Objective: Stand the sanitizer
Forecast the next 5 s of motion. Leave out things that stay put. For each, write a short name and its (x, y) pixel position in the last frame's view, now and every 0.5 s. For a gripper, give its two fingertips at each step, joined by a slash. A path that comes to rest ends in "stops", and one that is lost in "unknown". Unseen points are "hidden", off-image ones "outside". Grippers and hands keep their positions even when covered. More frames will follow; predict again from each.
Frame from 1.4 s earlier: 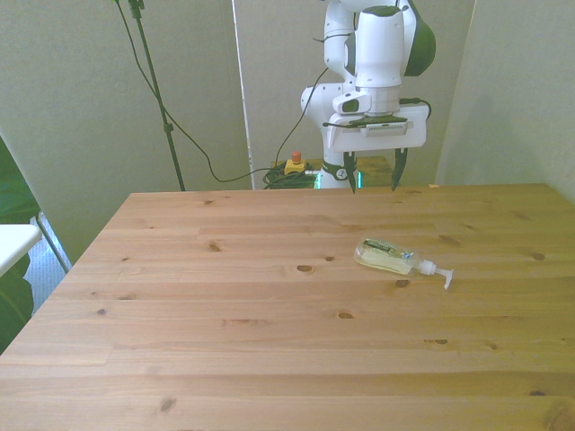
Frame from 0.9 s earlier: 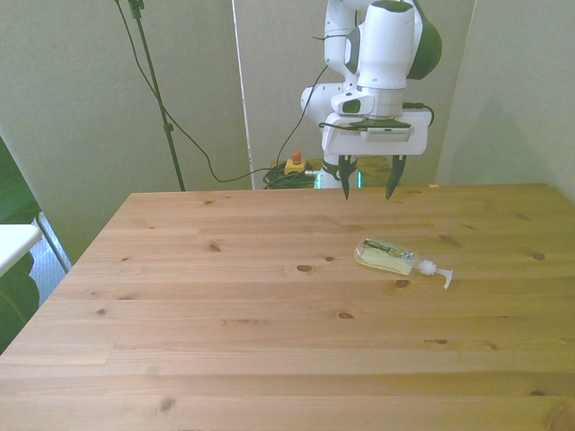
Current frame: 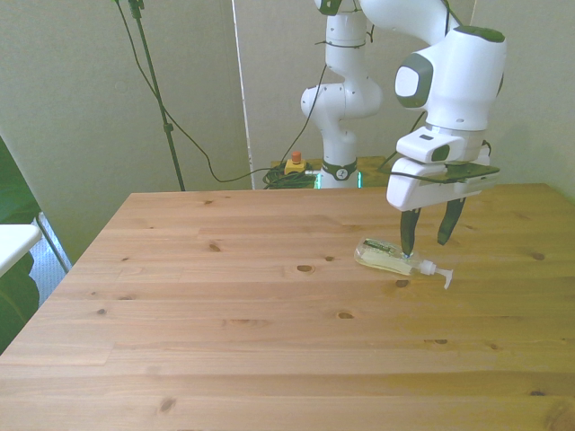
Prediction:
clear sanitizer pump bottle: (398, 260) (398, 260) (398, 260) (399, 258) (400, 256) (401, 254) (394, 251) (385, 254) (367, 257) (326, 274) (308, 303)
robot gripper: (407, 253)/(441, 243) (427, 276)/(454, 259) (431, 282)/(456, 262) (432, 283)/(453, 266) (433, 282)/(448, 271) (435, 280)/(443, 275) (415, 272)/(423, 270) (387, 265)/(396, 267) (356, 250)/(364, 257) (309, 247)/(316, 256) (292, 269)/(296, 279)

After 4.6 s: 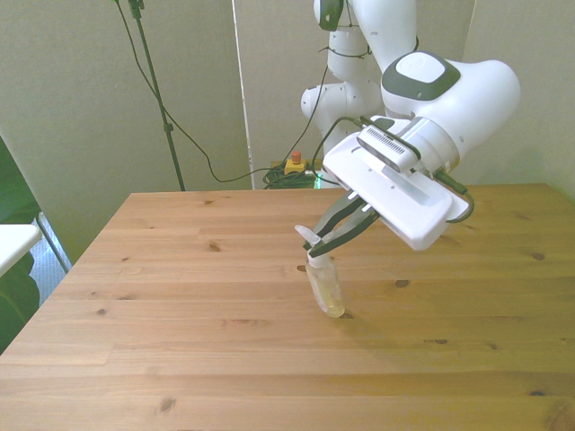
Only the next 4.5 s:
clear sanitizer pump bottle: (322, 276) (306, 306) (309, 316) (309, 314) stops
robot gripper: (305, 247)/(311, 256) (290, 271)/(295, 281) (294, 280)/(299, 290) (292, 277)/(304, 296) (285, 274)/(308, 310) (290, 263)/(322, 307) (320, 242)/(360, 274) (354, 220)/(404, 234) (363, 211)/(410, 214) (361, 198)/(405, 192)

